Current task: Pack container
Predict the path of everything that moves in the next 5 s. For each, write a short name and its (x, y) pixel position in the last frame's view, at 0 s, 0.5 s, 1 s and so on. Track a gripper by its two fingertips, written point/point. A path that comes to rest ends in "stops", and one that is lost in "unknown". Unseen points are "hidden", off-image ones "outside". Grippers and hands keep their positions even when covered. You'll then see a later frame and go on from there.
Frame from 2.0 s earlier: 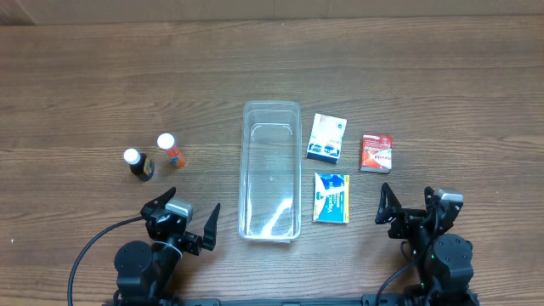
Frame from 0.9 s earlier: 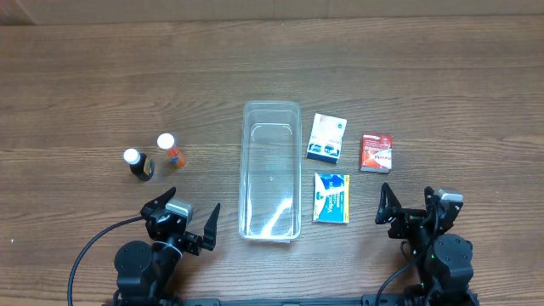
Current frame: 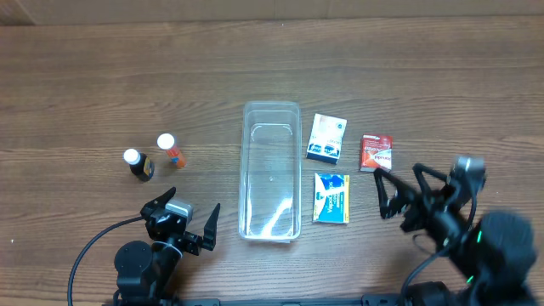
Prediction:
white and navy bandage box: (326, 138) (326, 138) (326, 138) (330, 143) (311, 142) (286, 140) (266, 138) stops
blue and yellow VapoDrops box: (332, 198) (332, 198) (332, 198) (332, 198) (332, 198) (332, 198) (332, 198) (332, 198) (333, 198) (330, 197) (304, 193)
right gripper: (377, 169)/(418, 165) (321, 95)/(333, 71) (309, 121)/(347, 127) (314, 133)/(349, 142) (296, 135)/(328, 140) (270, 136)/(303, 136) (264, 134)/(299, 133) (342, 126)/(384, 136) (325, 169)/(368, 175) (314, 191)/(351, 194) (301, 165)/(336, 172)

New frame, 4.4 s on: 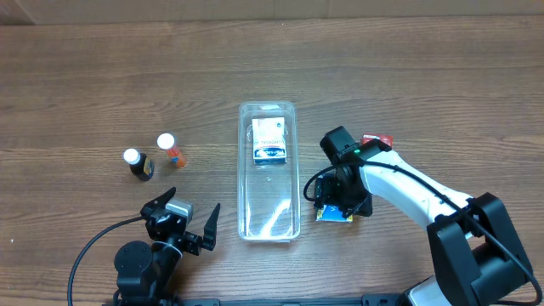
blue and yellow VapoDrops box: (335, 198) (309, 193) (283, 189) (263, 185) stops
red medicine box: (376, 154) (376, 154) (376, 154) (376, 154) (376, 154) (367, 144) (305, 137) (264, 135) (258, 133) stops
left gripper: (174, 188)/(219, 204) (174, 188)/(219, 204) (174, 188)/(219, 204) (174, 188)/(219, 204) (174, 188)/(219, 204) (174, 188)/(219, 204) (174, 188)/(219, 204) (174, 187)/(219, 203) (174, 186)/(219, 201) (139, 163)/(188, 170) (145, 120)/(165, 141)
right gripper: (317, 196)/(354, 199) (303, 170)/(339, 176) (290, 144)/(324, 154) (289, 126)/(323, 138) (339, 140)/(375, 146) (350, 139)/(385, 142) (289, 135)/(322, 135) (310, 110)/(337, 97) (407, 73)/(430, 47) (444, 74)/(477, 45) (444, 74)/(477, 45)

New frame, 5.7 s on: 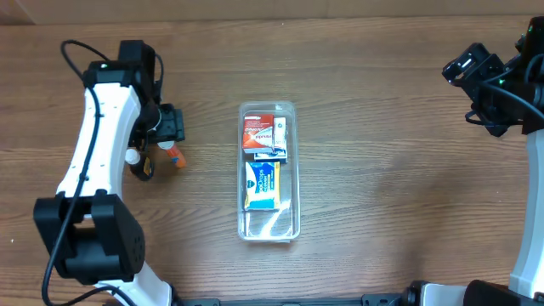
dark bottle with white cap: (139, 165) (139, 165) (140, 166) (144, 173) hidden hidden (290, 168) stops
left gripper: (163, 112)/(165, 144) (123, 125)/(132, 155) (134, 145)/(137, 169) (146, 148)/(142, 164) (189, 117)/(185, 135) (276, 140)/(263, 148) (294, 161)/(279, 156) (242, 113)/(240, 137) (184, 122)/(187, 151) (171, 130)/(174, 153) (172, 130)/(172, 146)

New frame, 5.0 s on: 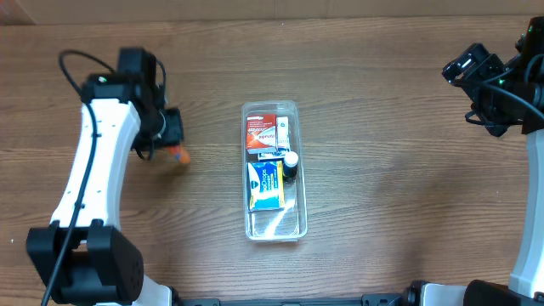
orange tube with white cap: (174, 147) hidden hidden hidden (294, 179) stops
left gripper: (169, 133)/(170, 148) (231, 140)/(225, 147) (300, 177)/(284, 169) (286, 158)/(262, 152) (197, 161)/(205, 160) (57, 175)/(137, 181) (109, 154)/(173, 156) (146, 185)/(196, 187) stops
right gripper: (444, 74)/(477, 45) (444, 74)/(477, 45) (444, 74)/(477, 45) (444, 74)/(477, 45) (444, 74)/(477, 45) (444, 74)/(477, 45) (444, 74)/(477, 45) (444, 74)/(477, 45) (444, 77)/(474, 48) (435, 112)/(456, 85) (389, 176)/(433, 176)

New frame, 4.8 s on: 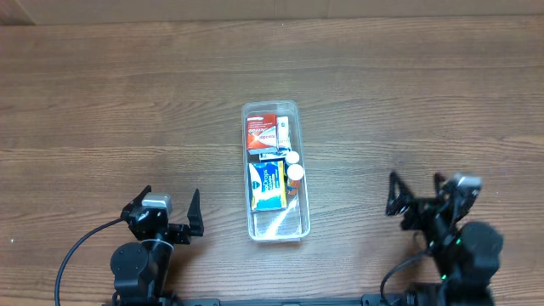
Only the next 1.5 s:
right gripper: (394, 173)/(439, 174) (381, 184)/(422, 180) stops

